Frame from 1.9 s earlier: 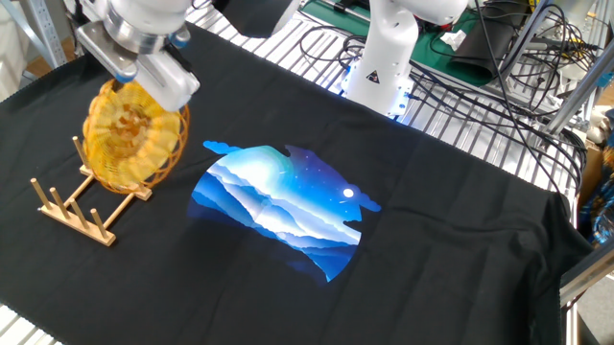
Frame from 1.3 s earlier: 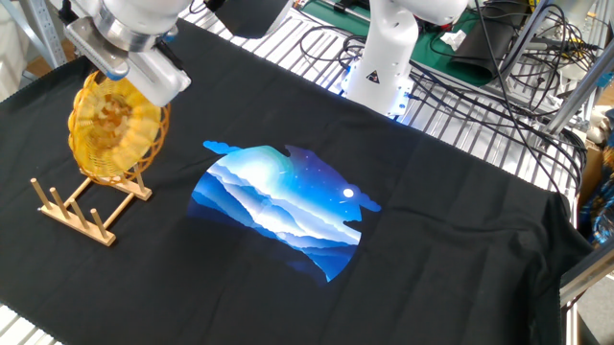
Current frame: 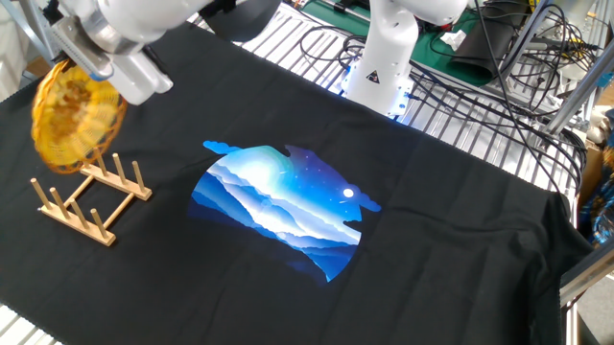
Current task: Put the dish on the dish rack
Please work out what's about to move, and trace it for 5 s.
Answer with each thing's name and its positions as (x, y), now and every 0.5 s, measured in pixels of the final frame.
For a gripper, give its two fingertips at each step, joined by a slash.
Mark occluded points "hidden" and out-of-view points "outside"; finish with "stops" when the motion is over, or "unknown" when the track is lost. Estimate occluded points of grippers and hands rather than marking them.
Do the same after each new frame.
yellow woven dish: (79, 116) (77, 124) (75, 131) (74, 137) (73, 142) (72, 148) (71, 157) (70, 164) (71, 170) stops
gripper: (57, 64)/(59, 65) (54, 69)/(55, 71) (54, 76)/(55, 78) (55, 88)/(56, 89) (54, 94)/(55, 95) (55, 102)/(56, 103) (54, 109)/(55, 111) (56, 118)/(57, 119) (57, 124)/(58, 125) (60, 133)/(61, 134) (61, 134)/(62, 136)

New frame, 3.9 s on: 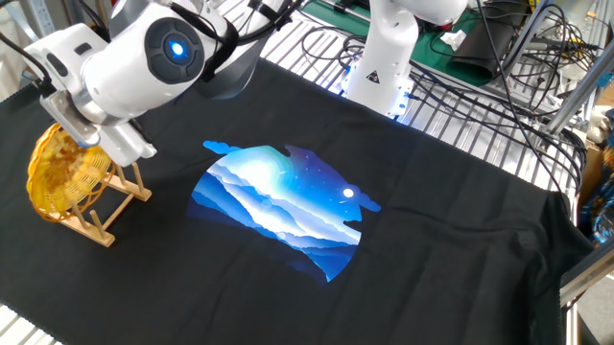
yellow woven dish: (71, 170) (72, 171) (73, 173) (74, 174) (74, 176) (75, 177) (76, 179) (77, 180) stops
wooden dish rack: (93, 197) (92, 198) (90, 199) (89, 200) (88, 201) (87, 202) (85, 203) stops
gripper: (57, 123)/(58, 124) (59, 132)/(60, 133) (61, 134)/(62, 136) (62, 137)/(63, 138) (62, 137)/(63, 138) (62, 137)/(63, 138) (46, 116)/(81, 158) (60, 115)/(94, 157) (77, 113)/(110, 155) stops

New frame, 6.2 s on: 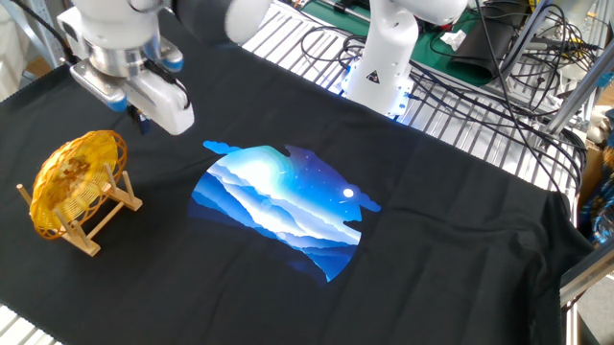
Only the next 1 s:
gripper: (142, 129)/(142, 129) (173, 135)/(173, 135) (206, 142)/(206, 142)

